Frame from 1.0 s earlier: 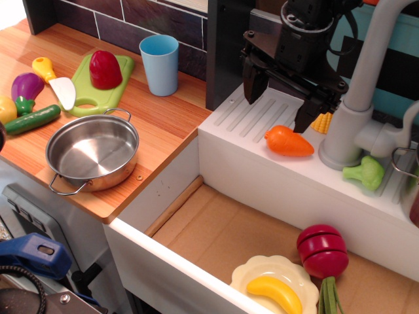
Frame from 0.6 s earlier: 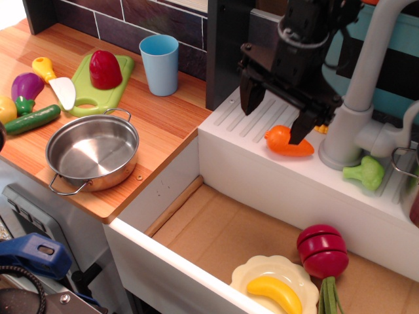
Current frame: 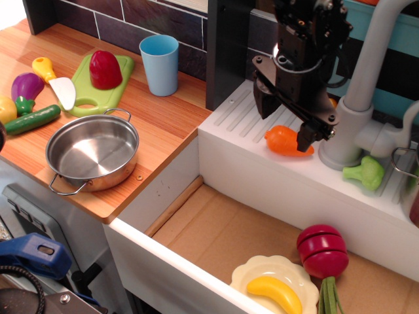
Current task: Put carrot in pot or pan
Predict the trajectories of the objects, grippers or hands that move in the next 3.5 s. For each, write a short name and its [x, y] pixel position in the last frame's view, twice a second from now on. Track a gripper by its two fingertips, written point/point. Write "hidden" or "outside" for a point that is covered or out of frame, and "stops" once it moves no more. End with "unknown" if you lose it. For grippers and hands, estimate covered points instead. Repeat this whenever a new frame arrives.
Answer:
orange toy carrot: [287, 142] [287, 142] [287, 142] [284, 141] [270, 145] [197, 118] [105, 94] [75, 149]
black robot gripper: [263, 118]/[301, 152] [263, 125]/[298, 156] [264, 130]/[297, 159] [267, 139]/[296, 163] [254, 150]/[280, 171] [180, 124]/[207, 146] [88, 101]/[117, 123] [57, 101]/[98, 129]

